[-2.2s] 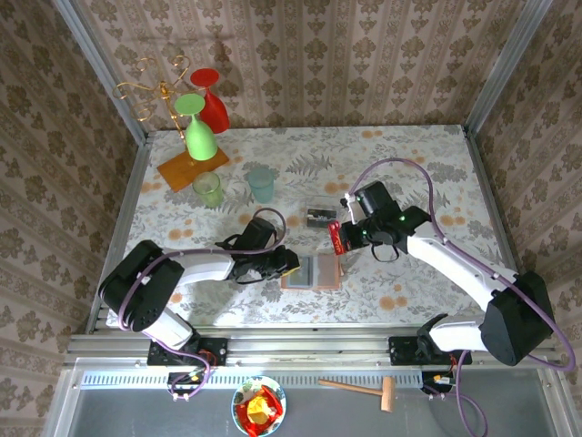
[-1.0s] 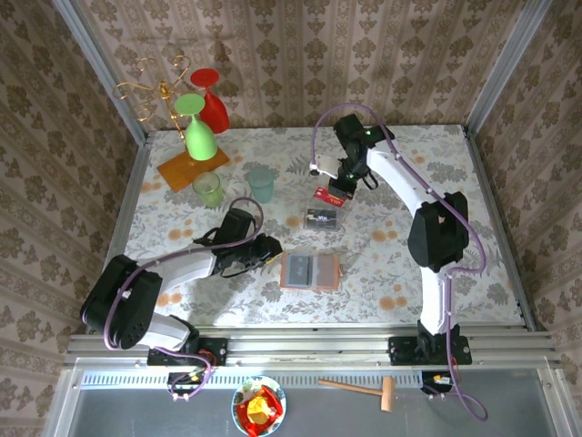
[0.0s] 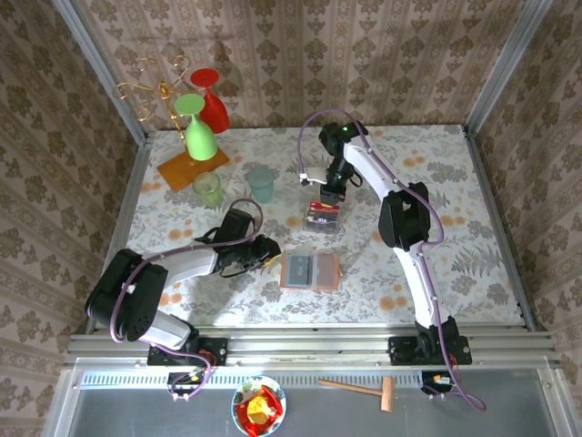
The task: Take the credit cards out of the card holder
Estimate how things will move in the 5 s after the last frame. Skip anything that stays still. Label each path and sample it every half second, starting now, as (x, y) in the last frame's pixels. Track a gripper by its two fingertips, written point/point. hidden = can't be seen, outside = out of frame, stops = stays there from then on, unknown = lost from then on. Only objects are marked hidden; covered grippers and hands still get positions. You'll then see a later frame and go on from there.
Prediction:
robot's left gripper: (275, 256)/(280, 252) (275, 256)/(279, 252) (275, 257)/(279, 253) (278, 257)/(282, 253) (281, 259)/(285, 256) (280, 258)/(285, 255) (281, 258)/(285, 255) (281, 262)/(286, 259) (284, 274)/(289, 271) stops
robot's right gripper: (325, 205)/(325, 205) (322, 211)/(323, 205) (325, 201)/(329, 192) (337, 228)/(349, 220) (337, 223)/(352, 215) (338, 220)/(352, 213) (340, 216)/(355, 208) (333, 220)/(347, 215) (317, 244)/(328, 243) (306, 262)/(317, 263) (298, 269)/(306, 271)

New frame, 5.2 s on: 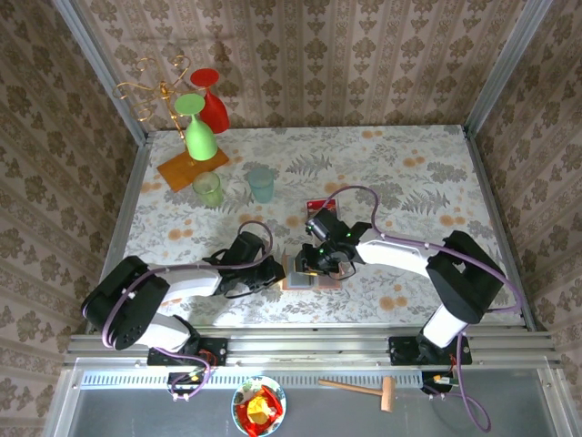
robot's left gripper: (283, 277)/(285, 275) (284, 277)/(286, 275) (284, 277)/(286, 276) (284, 277)/(286, 276) (283, 277)/(285, 275) (283, 271)/(288, 268) (290, 267)/(295, 264) (296, 268)/(300, 266) (301, 264)/(305, 261) (311, 258)/(319, 253) (319, 260)/(330, 255)
robot's right gripper: (298, 270)/(305, 271) (296, 271)/(305, 273) (298, 272)/(308, 274) (301, 270)/(311, 272) (305, 271)/(316, 273) (305, 270)/(315, 273) (305, 269)/(314, 272) (305, 268)/(314, 272) (309, 261)/(319, 266) (328, 248)/(338, 253) (340, 251)/(350, 256)

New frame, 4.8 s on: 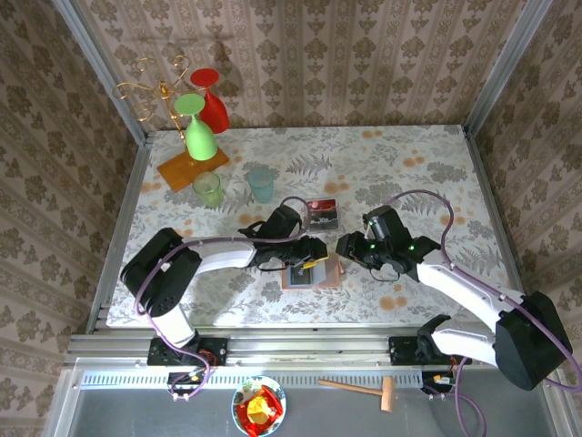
robot's left gripper: (317, 261)/(327, 256) (319, 261)/(330, 256) (310, 263)/(320, 258) (295, 268)/(303, 263) (294, 269)/(299, 266) stops
robot's right gripper: (337, 248)/(348, 254) (339, 252)/(349, 258) (330, 253)/(340, 258) (310, 257)/(320, 261) (305, 261)/(314, 265) (302, 264)/(310, 267) (301, 264)/(309, 267) (302, 263)/(311, 266) stops

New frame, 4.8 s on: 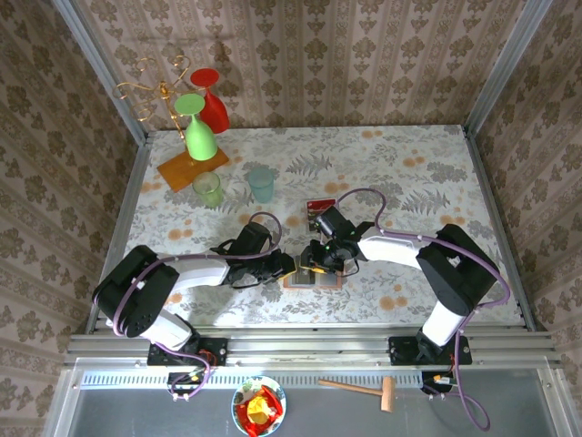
black credit card: (305, 270) (307, 270) (308, 270) (308, 270) (308, 270) (308, 270) (308, 270) (308, 270) (312, 269) (318, 269) (320, 270)
robot's right gripper: (303, 265)/(313, 268) (306, 267)/(316, 269) (306, 266)/(316, 268) (308, 262)/(318, 265) (314, 265)/(320, 267) (315, 266)/(321, 268) (315, 267)/(320, 269) (315, 268)/(318, 269) (319, 267)/(320, 267) (329, 267)/(330, 267) (331, 265)/(332, 265)

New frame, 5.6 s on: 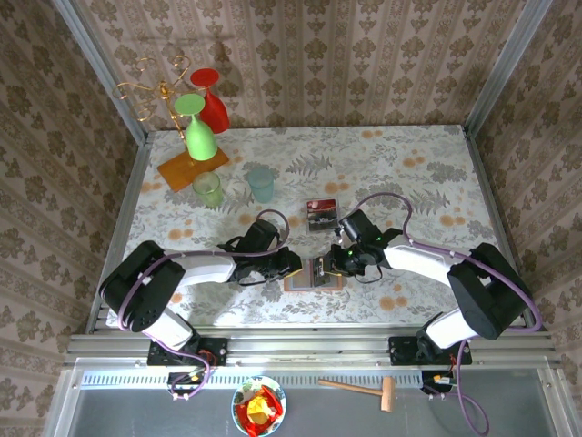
black credit card: (322, 271) (323, 270) (326, 257) (334, 244) (338, 225) (335, 204) (329, 206) (326, 210) (323, 213) stops
robot's left gripper: (298, 269)/(302, 267) (299, 268)/(303, 266) (296, 266)/(299, 264) (289, 265)/(293, 263) (283, 265)/(287, 262) (277, 262)/(280, 260) (273, 262)/(277, 259) (272, 262)/(276, 259) (274, 259)/(279, 255) (281, 265)/(289, 259) (288, 273)/(296, 268)
robot's right gripper: (324, 269)/(328, 270) (327, 267)/(328, 267) (329, 256)/(330, 256) (336, 242)/(336, 242) (333, 220)/(333, 219) (329, 204)/(329, 204) (325, 208)/(325, 208) (326, 216)/(326, 210) (326, 214)/(329, 206) (320, 226)/(328, 218) (320, 232)/(329, 224)

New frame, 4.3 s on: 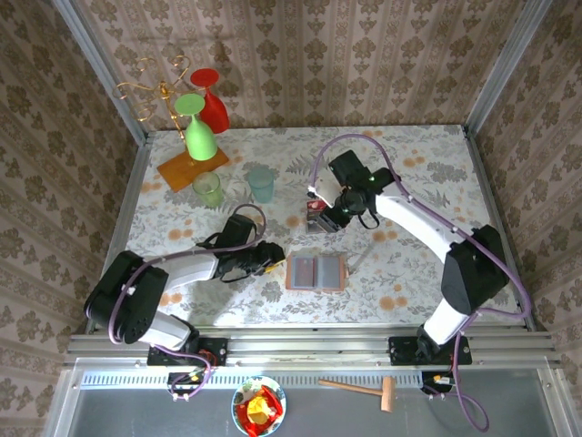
robot's left gripper: (278, 263)/(285, 258) (286, 270)/(294, 264) (288, 274)/(296, 268) (288, 269)/(294, 265) (291, 268)/(293, 266) (290, 272)/(293, 271) stops
robot's right gripper: (323, 223)/(330, 214) (318, 230)/(328, 223) (321, 234)/(331, 229) (327, 243)/(335, 243) (318, 256)/(327, 258) (311, 266)/(321, 268) (305, 269)/(315, 271) stops

